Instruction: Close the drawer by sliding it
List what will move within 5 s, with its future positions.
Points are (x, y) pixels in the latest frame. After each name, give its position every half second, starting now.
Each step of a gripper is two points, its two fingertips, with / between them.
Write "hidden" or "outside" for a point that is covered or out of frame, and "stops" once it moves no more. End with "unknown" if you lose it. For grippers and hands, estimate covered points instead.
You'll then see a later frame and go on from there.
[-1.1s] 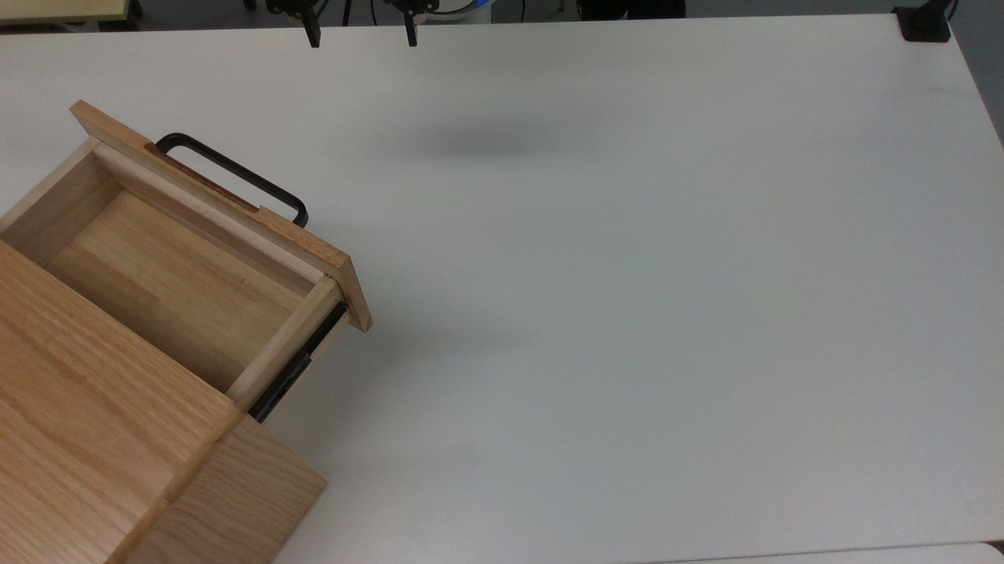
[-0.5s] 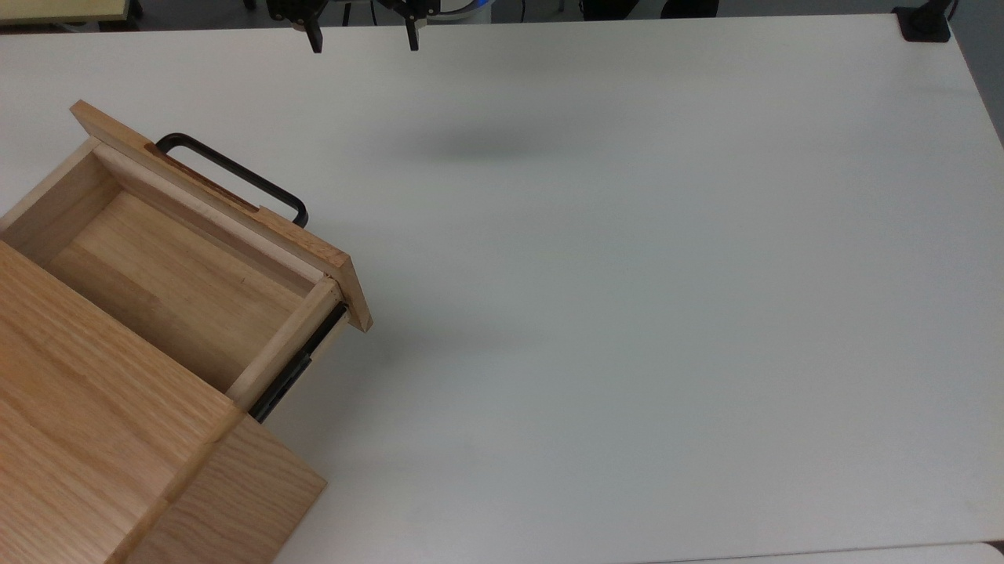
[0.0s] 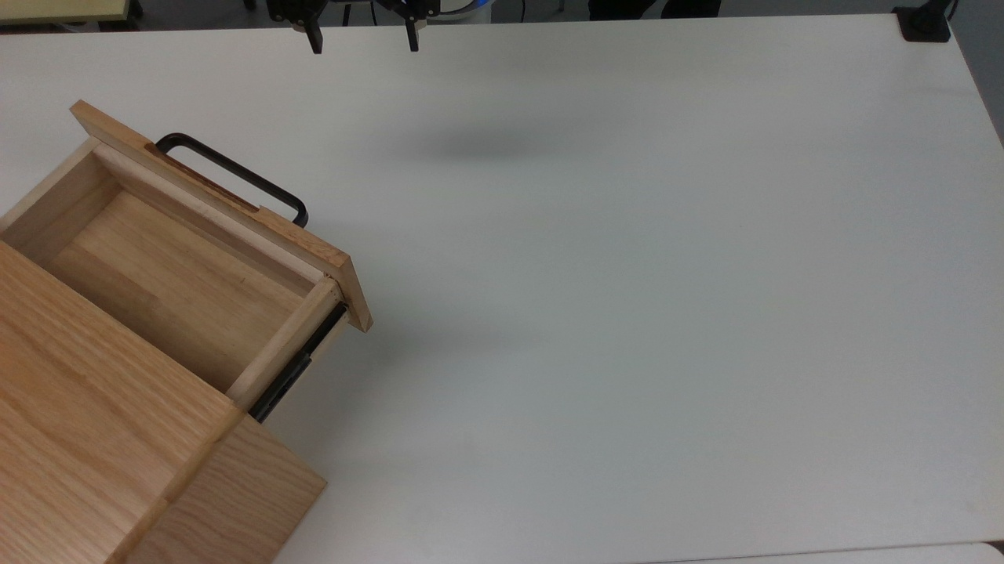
wooden drawer with black handle: (179, 263) (179, 263) (179, 263) (179, 263) (178, 264) (125, 320) (83, 366) (61, 390) stops
gripper: (325, 48)/(412, 47) (303, 44)/(390, 49) (298, 54)/(382, 59) (328, 134)/(336, 136) (287, 178)/(287, 179) (203, 215)/(204, 215) (157, 261)/(157, 261) (134, 284)/(135, 284) (141, 256)/(141, 257) (258, 185)/(258, 185) (341, 100)/(341, 100)

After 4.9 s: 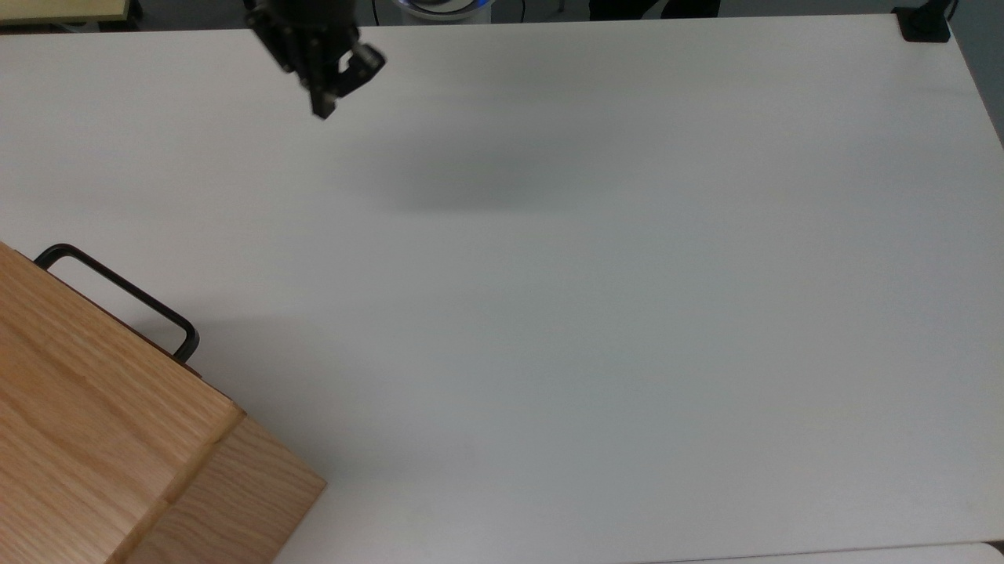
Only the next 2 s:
gripper: (328, 109)/(328, 109) (372, 66)/(374, 67) (327, 63)/(351, 65) (313, 49)/(401, 56) (330, 45)/(415, 56)

